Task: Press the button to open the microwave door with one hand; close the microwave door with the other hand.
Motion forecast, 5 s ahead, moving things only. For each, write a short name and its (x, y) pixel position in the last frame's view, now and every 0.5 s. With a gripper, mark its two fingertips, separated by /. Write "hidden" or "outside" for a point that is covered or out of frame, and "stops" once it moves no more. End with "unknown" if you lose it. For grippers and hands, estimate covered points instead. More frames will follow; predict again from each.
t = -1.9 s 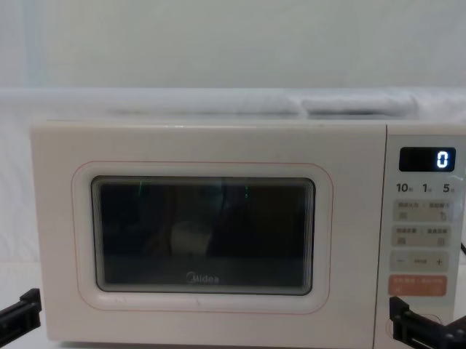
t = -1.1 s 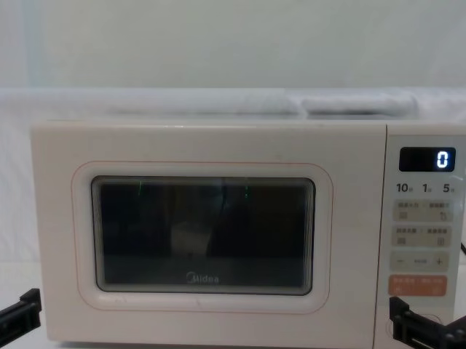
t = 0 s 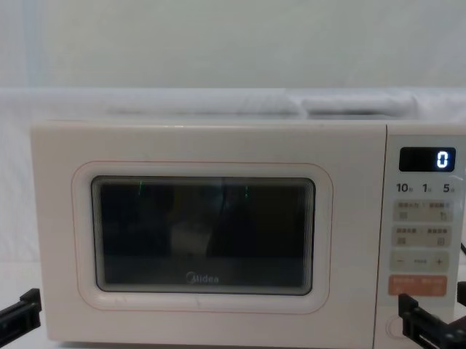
white microwave door: (209, 234) (209, 234) (209, 234) (209, 234) (209, 234) (209, 234) (209, 234) (209, 234) (209, 234) (190, 245) (172, 255)
right gripper: (403, 305)/(462, 293) (423, 302)/(448, 297) (435, 302)/(443, 301) (442, 303)/(451, 302) (448, 337)/(457, 337) (424, 338)/(432, 337) (406, 335)/(414, 334) (408, 329)/(417, 329) (413, 330)/(421, 330) (413, 328)/(421, 328) (412, 326)/(421, 326)

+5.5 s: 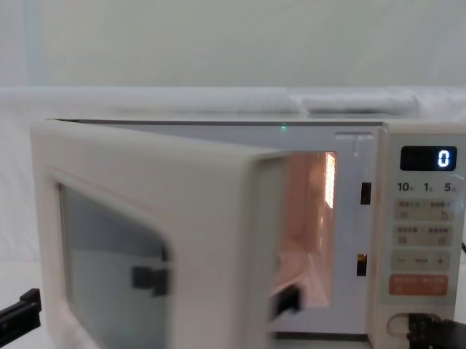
white microwave door: (153, 265) (108, 265) (62, 265) (26, 265) stops
right gripper: (412, 324)/(421, 324) (425, 319)/(434, 319) (438, 314)/(446, 314) (447, 312)/(455, 311) (439, 322)/(450, 320) (432, 322)/(452, 317) (419, 323)/(460, 314) (408, 326)/(465, 314) stops

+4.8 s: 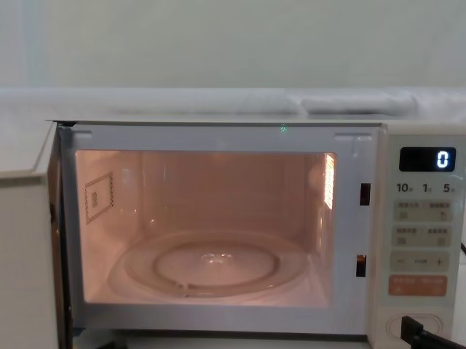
white microwave door: (26, 265) (26, 265) (26, 265) (26, 265) (26, 265) (26, 265) (26, 265) (26, 265) (96, 263) (166, 261) (195, 259)

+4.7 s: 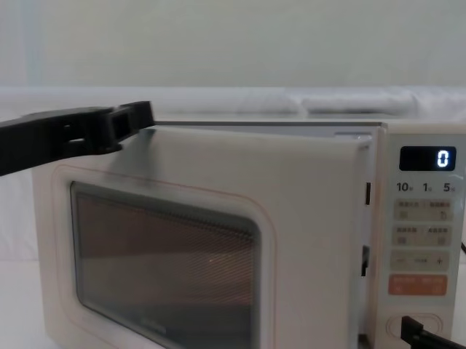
white microwave door: (194, 260) (195, 259) (197, 258) (200, 257) (202, 256) (205, 253) (209, 248) (211, 244) (211, 240) (211, 237) (210, 236)
left gripper: (151, 114)/(142, 113) (142, 107)/(133, 106) (133, 101)/(124, 100) (145, 114)/(136, 113) (170, 140)/(162, 139) (192, 160)/(185, 158) (205, 155)/(198, 153) (212, 152)/(205, 150) (216, 150)/(209, 149) stops

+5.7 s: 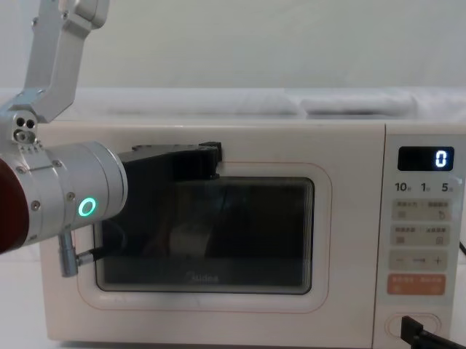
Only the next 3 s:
left gripper: (219, 153)/(212, 151) (205, 140)/(198, 139) (162, 153)/(152, 152) (112, 188)/(85, 186) (91, 245)/(28, 242) (90, 261)/(9, 258) (92, 260)/(10, 257)

